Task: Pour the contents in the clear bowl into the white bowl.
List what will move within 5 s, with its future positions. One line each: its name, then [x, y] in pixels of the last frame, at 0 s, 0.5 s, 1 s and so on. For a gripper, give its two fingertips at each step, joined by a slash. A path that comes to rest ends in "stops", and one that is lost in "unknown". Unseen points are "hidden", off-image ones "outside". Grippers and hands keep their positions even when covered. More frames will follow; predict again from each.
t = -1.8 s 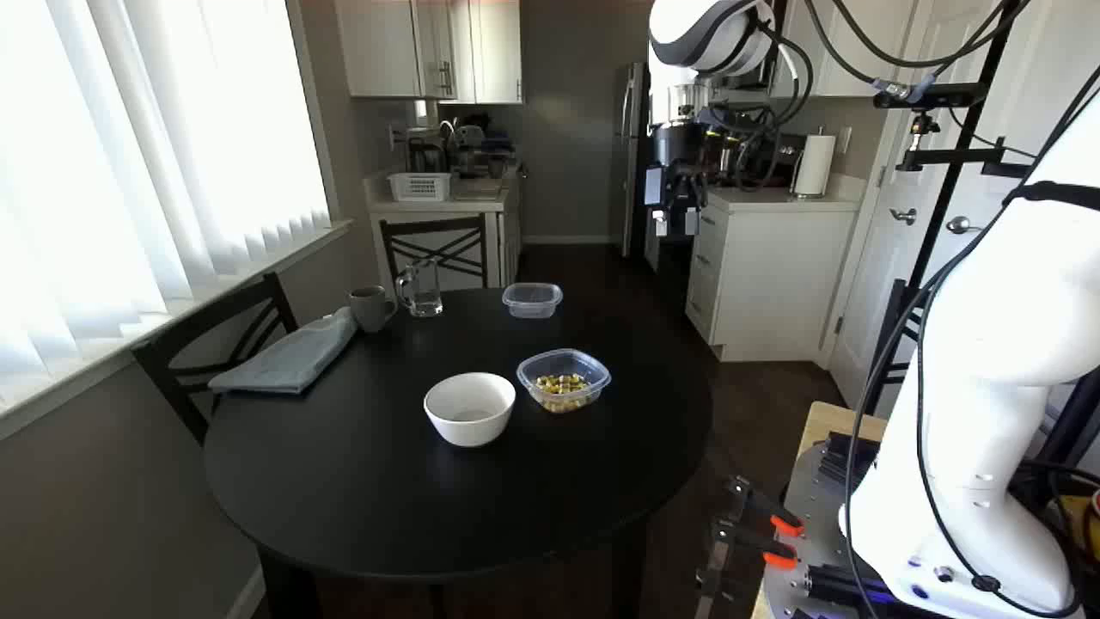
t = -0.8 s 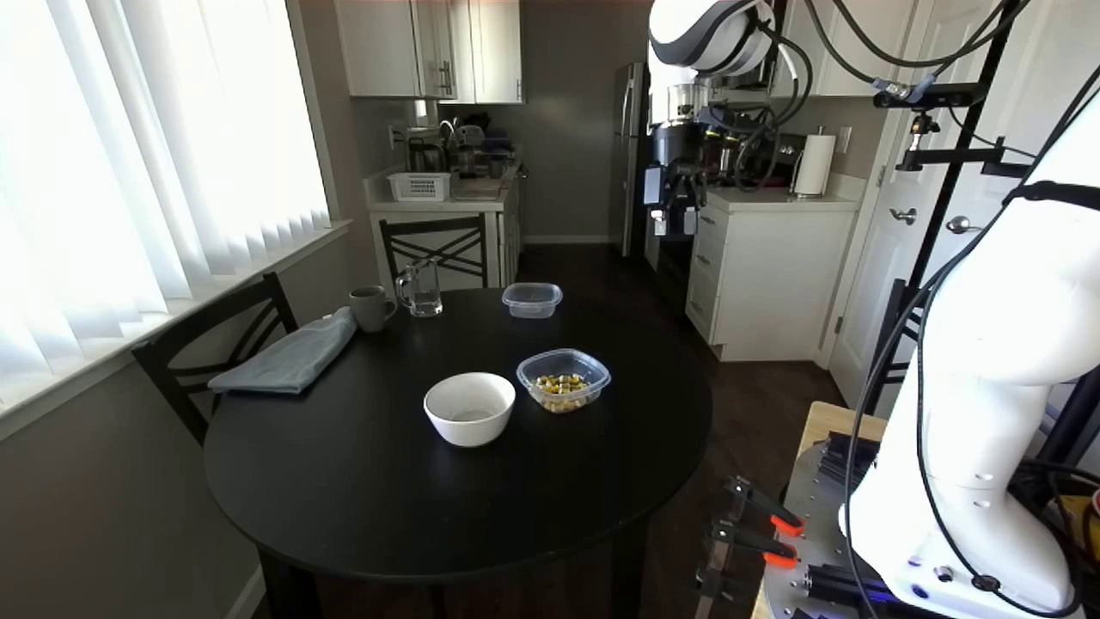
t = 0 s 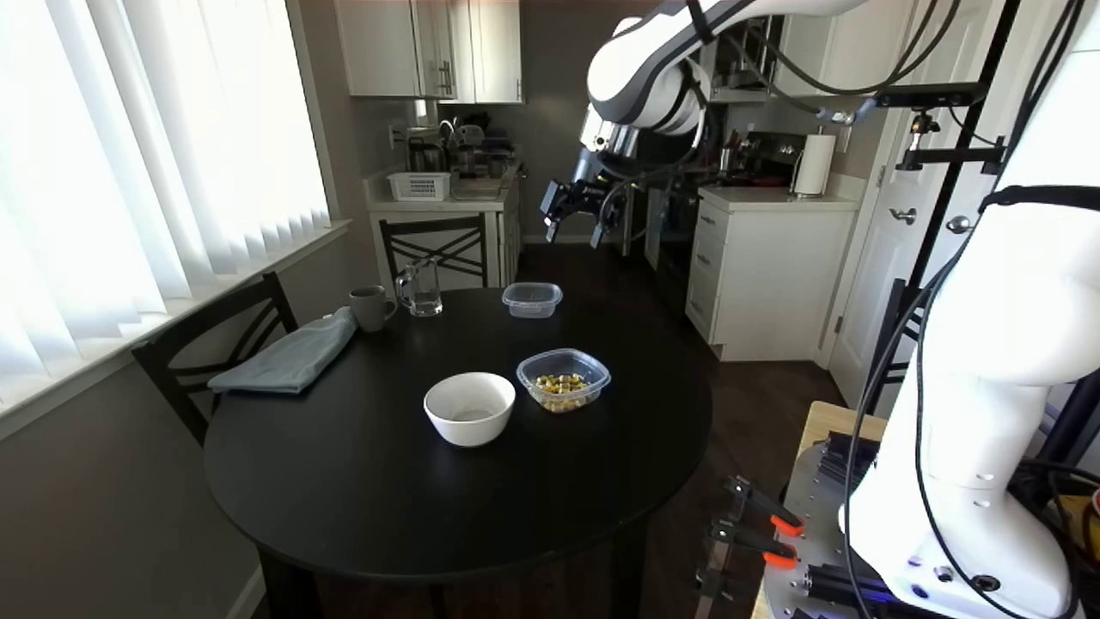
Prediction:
gripper: [593, 246]/[553, 241] [578, 284]/[537, 277] [568, 293]/[525, 287] [569, 293]/[527, 286] [577, 311]/[537, 318] [576, 326]/[537, 341] [572, 341]/[533, 357] [562, 366]/[523, 380] [556, 374]/[519, 389] [546, 387]/[526, 395] [535, 391]/[532, 392]

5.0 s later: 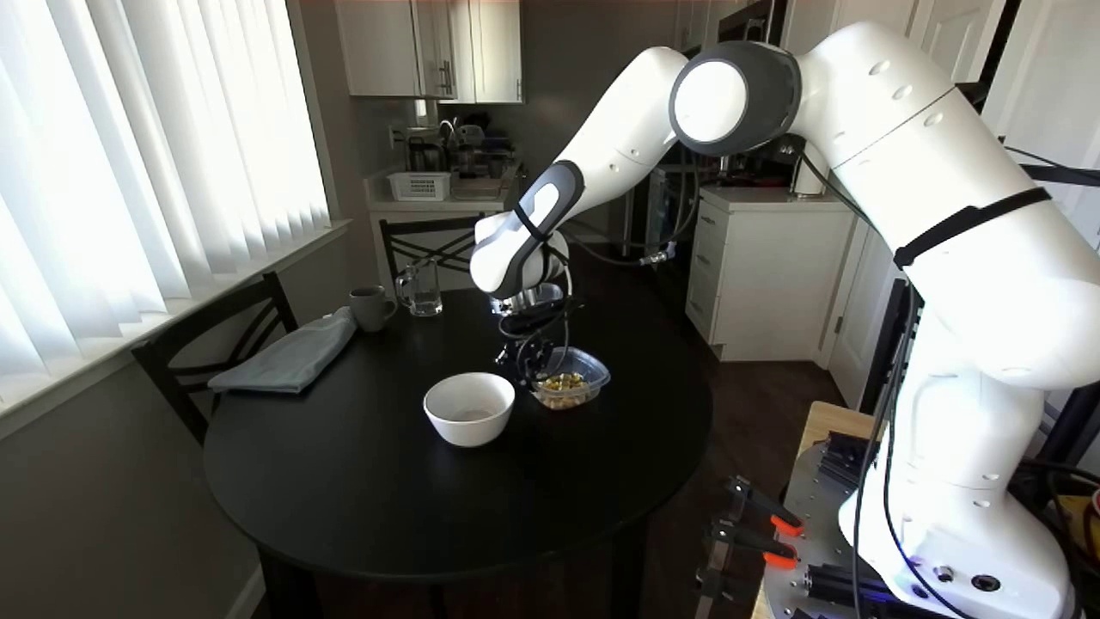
clear plastic bowl: [566, 377] [559, 372] [562, 362] [553, 355] [515, 363] [476, 371] [442, 372] [422, 354] [422, 345] [423, 337] [429, 326]
small yellow and gold pieces: [562, 389] [556, 383] [559, 373] [550, 367] [510, 376] [472, 384] [439, 387] [422, 372] [423, 367] [435, 366] [466, 405]
gripper: [535, 391]/[532, 392] [522, 377]/[519, 377] [528, 362]/[525, 362] [525, 350]/[522, 350] [478, 343]/[475, 343] [442, 343]/[439, 341] [409, 344]/[406, 342] [401, 321]/[399, 319] [409, 311]/[407, 308] [410, 301]/[409, 298] [419, 288]/[418, 285]

